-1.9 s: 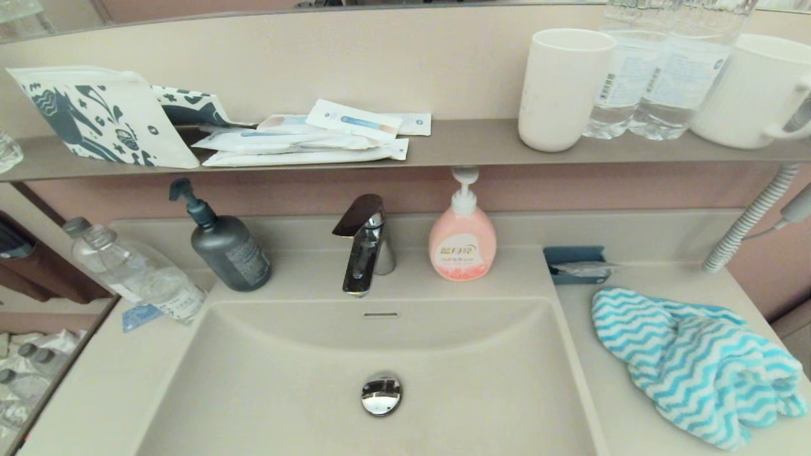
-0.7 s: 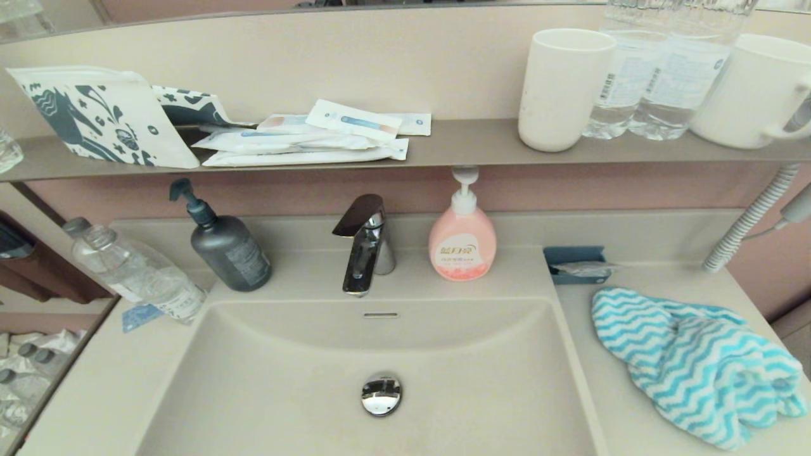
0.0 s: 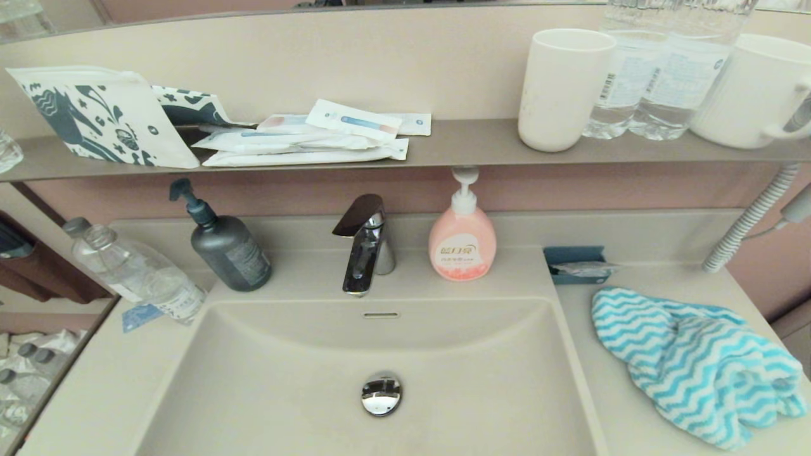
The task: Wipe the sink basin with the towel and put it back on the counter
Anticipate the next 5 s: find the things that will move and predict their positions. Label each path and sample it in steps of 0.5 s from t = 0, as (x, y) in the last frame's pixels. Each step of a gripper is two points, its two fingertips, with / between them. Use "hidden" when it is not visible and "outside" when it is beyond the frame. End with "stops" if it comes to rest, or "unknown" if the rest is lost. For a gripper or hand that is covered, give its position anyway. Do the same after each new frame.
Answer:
robot's left gripper: outside outside (107, 364)/(109, 364) (242, 299)/(243, 300) (300, 281)/(302, 281) (331, 266)/(332, 266) (337, 243)/(338, 243) (331, 231)/(332, 231) (322, 234)/(323, 234) (312, 228)/(313, 228) (321, 213)/(322, 213)

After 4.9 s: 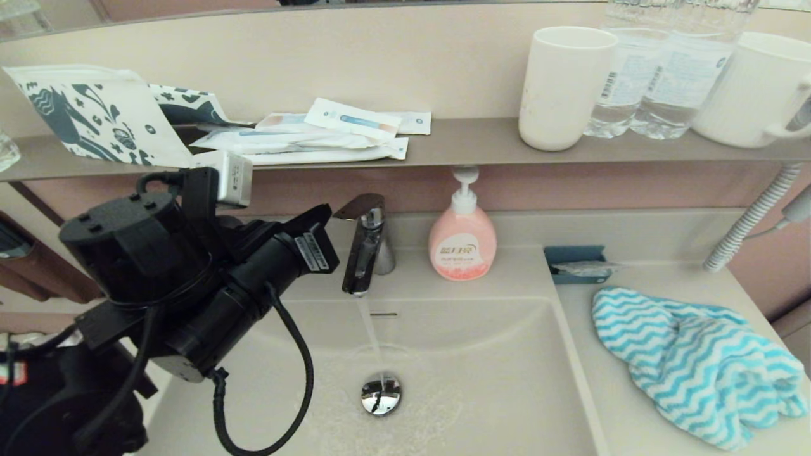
robot's left gripper: (319, 215)/(320, 215) (335, 208)/(336, 208) (337, 216)/(338, 216) (338, 221)/(339, 221) (333, 238)/(334, 239) (305, 250)/(306, 250) (237, 292)/(239, 293) (80, 358)/(82, 358) outside outside outside

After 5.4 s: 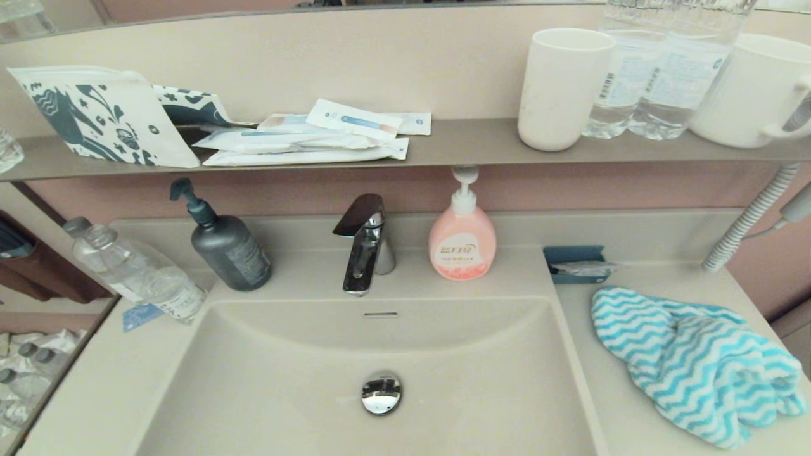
robot's right gripper: outside outside outside outside (761, 344)/(762, 344) (720, 361)/(770, 360) (720, 378)/(788, 366) (709, 370)/(781, 352) (692, 371)/(761, 348) (673, 383)/(736, 362) (680, 384)/(714, 373)

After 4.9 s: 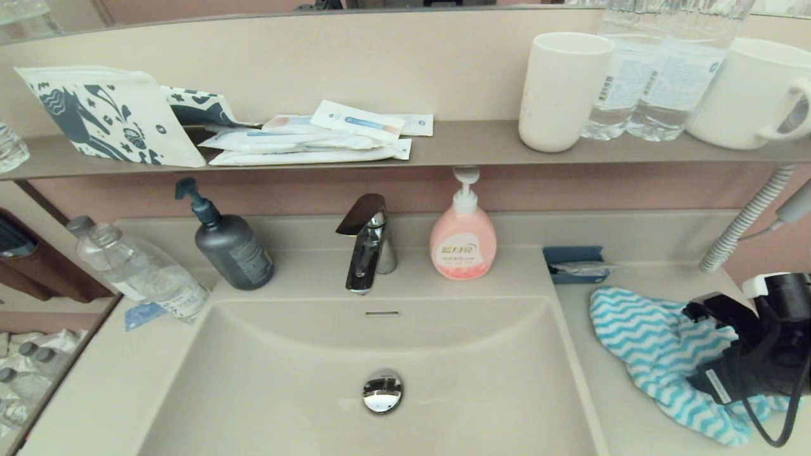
blue and white zigzag towel: (691, 361) (699, 367) (714, 355) (700, 318) (576, 311) (474, 358) (450, 415) (459, 432) (470, 433) (463, 422) (455, 422)
robot's right gripper: (675, 386)/(716, 372) (704, 381)/(714, 378) (733, 366)/(744, 363) (739, 322)/(748, 318) (597, 294)/(605, 291) (496, 349)/(507, 345) (476, 427)/(486, 421) (490, 440)/(499, 433) (500, 447)/(508, 439) outside outside

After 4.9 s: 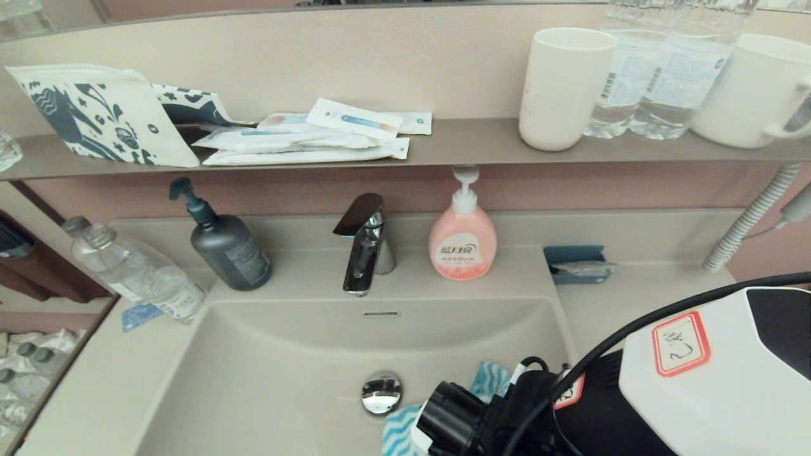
blue and white zigzag towel: (456, 422) (450, 423) (438, 424) (419, 428) (411, 432) (393, 433) (383, 434) (362, 431) (337, 416) (350, 398) (383, 397)
robot's right gripper: outside outside outside outside outside outside outside outside (297, 428)/(308, 424) (350, 369)/(359, 367) (398, 356)/(407, 354)

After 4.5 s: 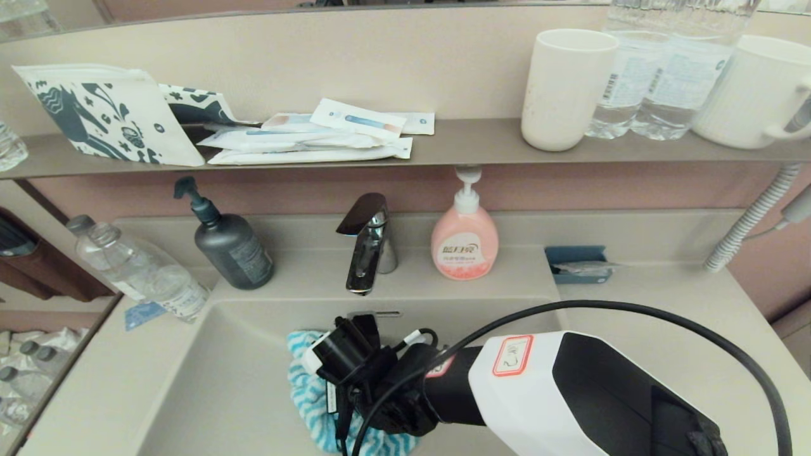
blue and white zigzag towel: (351, 396) (385, 397) (420, 397) (440, 402) (402, 424) (367, 427) (338, 421) (345, 409) (344, 411) (341, 419) (329, 429)
robot's right gripper: (353, 367)/(362, 366) (401, 356)/(409, 355) (438, 365)/(446, 362) (453, 404)/(462, 400) outside outside (336, 410)/(345, 409) (359, 380)/(367, 380) (363, 388)/(372, 387) (342, 436)/(351, 432) outside

